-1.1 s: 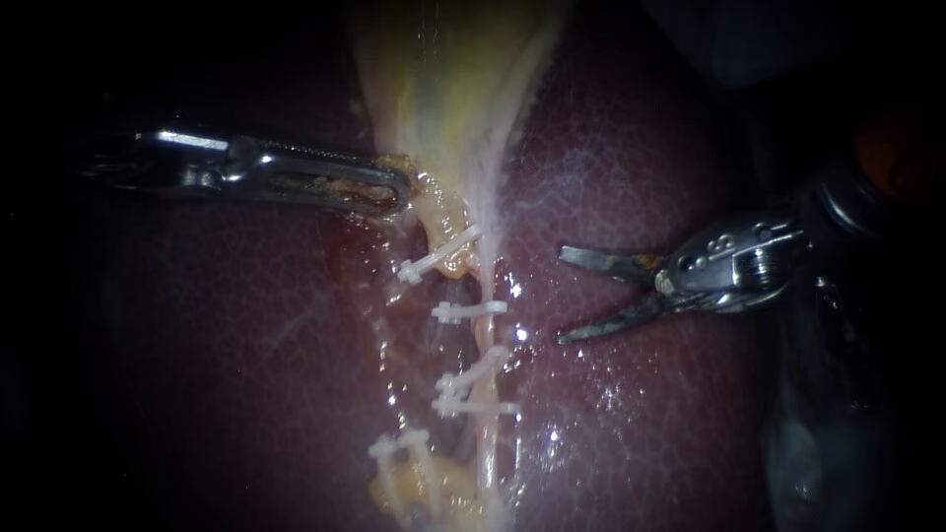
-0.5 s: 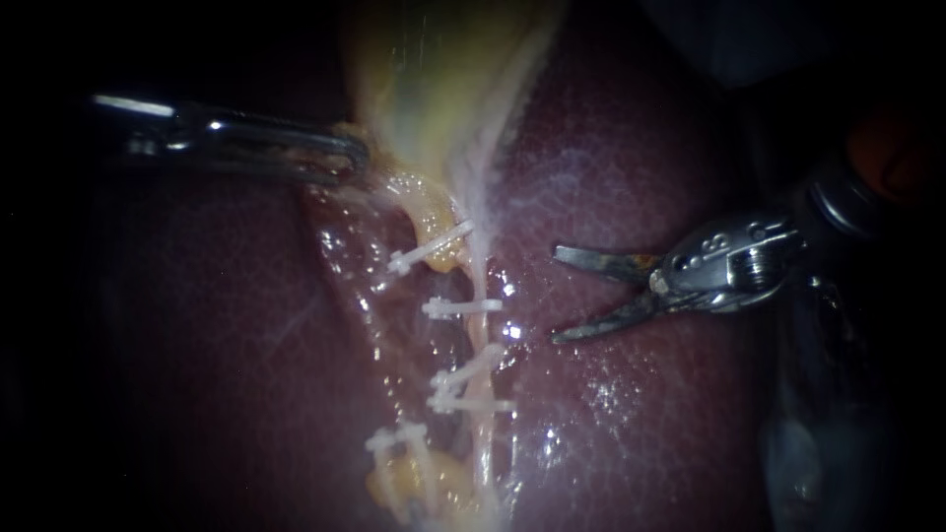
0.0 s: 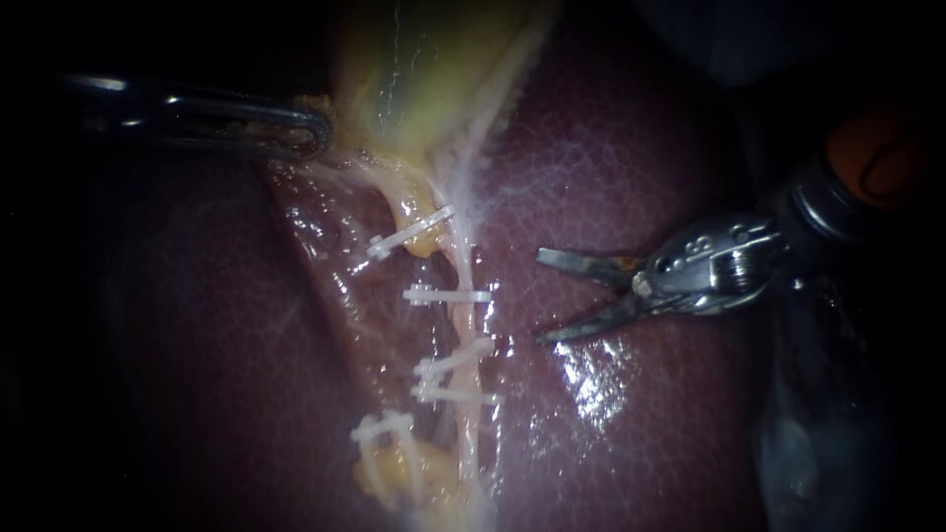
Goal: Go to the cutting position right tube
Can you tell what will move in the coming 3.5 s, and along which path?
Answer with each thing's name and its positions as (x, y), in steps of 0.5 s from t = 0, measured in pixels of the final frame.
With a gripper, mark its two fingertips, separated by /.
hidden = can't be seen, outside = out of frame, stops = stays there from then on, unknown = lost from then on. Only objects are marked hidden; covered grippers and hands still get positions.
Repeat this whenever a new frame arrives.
right gripper: (538, 256)/(537, 338) (505, 284)/(492, 355) (479, 316)/(461, 374) (463, 321)/(439, 356) (430, 324)/(412, 341) (393, 332)/(381, 355) (367, 330)/(392, 365) (362, 300)/(393, 344)

